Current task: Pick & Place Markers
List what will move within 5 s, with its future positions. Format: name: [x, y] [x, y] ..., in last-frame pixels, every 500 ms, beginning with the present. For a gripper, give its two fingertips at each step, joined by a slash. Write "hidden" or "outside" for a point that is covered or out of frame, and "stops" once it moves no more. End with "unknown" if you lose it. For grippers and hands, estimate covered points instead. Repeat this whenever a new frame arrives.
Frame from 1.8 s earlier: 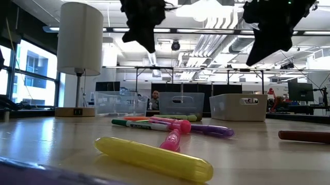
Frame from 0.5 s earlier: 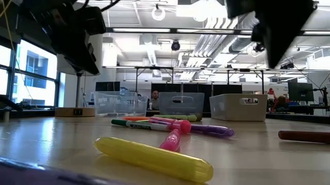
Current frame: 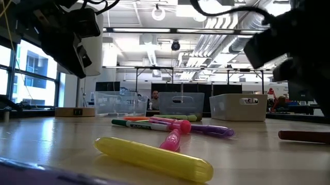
brown marker: [310, 137] [304, 134] [201, 21] hidden hidden hidden hidden hidden hidden hidden hidden
green-capped white marker: [140, 125] [140, 125] [140, 125] [140, 125] [140, 125] [139, 125] [139, 125] [139, 125] [139, 125] [123, 124] [117, 103]
purple highlighter: [208, 130] [208, 130] [208, 130] [208, 130] [208, 130] [208, 130] [208, 130] [208, 130] [208, 130] [243, 129] [259, 129]
thick pink marker: [172, 124] [172, 124] [172, 124] [172, 124] [172, 124] [171, 124] [170, 124] [170, 124] [170, 124] [188, 122] [197, 121]
robot's left gripper: [82, 76]/[82, 76] [95, 66]/[94, 66] [142, 22]/[144, 6] outside outside [188, 9]/outside [164, 46]/[171, 37] [131, 89]/[123, 89] [121, 125]/[110, 128] [111, 131]/[109, 131] [105, 84]/[104, 84]
robot's right gripper: outside [318, 141]/[316, 140] [199, 21]/[199, 22] outside outside outside [243, 70]/[243, 70] [250, 92]/[250, 92] [246, 90]/[246, 90] stops

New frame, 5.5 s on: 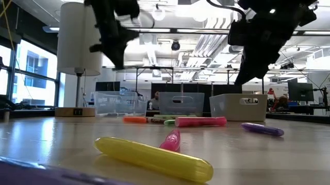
green-capped white marker: [119, 68] [117, 85] [116, 95] [117, 104] [117, 114] stops
robot's left gripper: [120, 69]/[121, 69] [117, 94]/[119, 94] [118, 95]/[120, 95] [118, 96]/[122, 95] [139, 76]/[145, 72] [119, 70]/[119, 69] [97, 59]/[97, 59] [90, 60]/[89, 60] [84, 61]/[83, 61] [90, 66]/[90, 65] [106, 60]/[106, 60]
robot's right gripper: [235, 85]/[235, 85] [228, 85]/[228, 85] [230, 85]/[230, 85] [246, 91]/[246, 91] [245, 86]/[245, 86] [220, 45]/[220, 45] [248, 92]/[253, 92] [246, 126]/[258, 124] [251, 135]/[254, 135] [220, 46]/[222, 47] [232, 82]/[233, 83]

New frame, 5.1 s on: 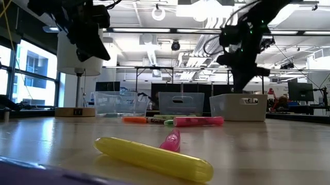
purple marker: [46, 176] [46, 176] [46, 176] [46, 176] [46, 176] [46, 176] hidden hidden [184, 42] [182, 77] hidden
robot's left gripper: [108, 59]/[108, 58] [112, 58]/[112, 57] [117, 63]/[116, 52] [116, 35]/[106, 25] [99, 11]/outside [39, 105]/outside [10, 180]/outside [114, 35]/[106, 28] [191, 17]/[194, 13] [181, 86]/[184, 84] [180, 94]/[186, 91]
robot's right gripper: [235, 91]/[236, 91] [238, 99]/[243, 100] [239, 69]/[243, 71] [253, 40]/[253, 40] [319, 67]/[319, 67] outside outside outside outside [293, 75]/[293, 75] [285, 73]/[285, 73]

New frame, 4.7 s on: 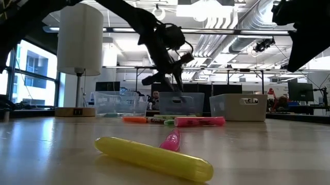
thick pink marker: [200, 122] [200, 122] [200, 122] [200, 122] [200, 122] [198, 120] [195, 116] [191, 110] [182, 95] [183, 95] [188, 110]
robot's left gripper: [176, 95]/[182, 93] [188, 78]/[193, 74] [193, 49]/[196, 44] [188, 77]/[188, 77] [99, 85]/[99, 85] [73, 69]/[73, 69] [73, 51]/[73, 51] [73, 55]/[73, 55] [73, 55]/[73, 55] [74, 54]/[74, 54] [86, 50]/[84, 47]
robot's right gripper: [290, 72]/[290, 72] [284, 71]/[284, 71] [286, 82]/[286, 82] [256, 74]/[256, 74] [215, 85]/[215, 85] [211, 119]/[208, 118] [212, 128]/[209, 127] [188, 104]/[187, 104] [157, 63]/[159, 65] [180, 93]/[184, 94] [178, 83]/[184, 85]

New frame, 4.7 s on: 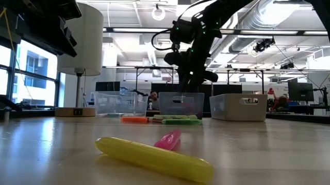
thick pink marker: [189, 105] [188, 113] stops
yellow highlighter: [154, 159] [154, 159] [154, 159] [154, 159] [154, 159] [160, 162] [170, 167] [180, 161] [243, 89] [254, 35] hidden
robot's left gripper: [75, 54]/[75, 54] [93, 45]/[90, 39] [112, 56]/[107, 49] [133, 78]/[120, 73] [155, 99]/[141, 95] [119, 152]/[89, 167] [119, 164]/[104, 175] [107, 174]/[100, 178] [172, 112]/[170, 112] [215, 60]/[216, 59] outside
robot's right gripper: [179, 93]/[185, 95] [181, 63]/[185, 66] [217, 58]/[219, 61] [297, 106]/[296, 108] [316, 94]/[313, 96] [316, 92]/[313, 95] [318, 92]/[314, 95] [318, 92]/[313, 95] [318, 93]/[314, 95] [321, 77]/[316, 81] outside

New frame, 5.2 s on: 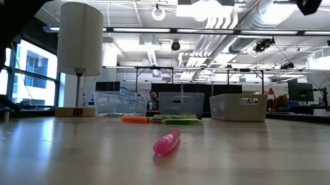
yellow highlighter: hidden hidden hidden hidden hidden hidden [238, 4] [225, 33] [227, 70] hidden hidden
robot's left gripper: outside outside outside outside outside outside [165, 39]/[165, 35] [129, 65]/[128, 60] [112, 52]/[112, 47] [114, 60]/[114, 55] [113, 67]/[114, 61]
robot's right gripper: outside outside outside outside outside outside outside [211, 17]/[212, 18] [224, 78]/[227, 78] [222, 75]/[227, 75] [222, 36]/[225, 38]

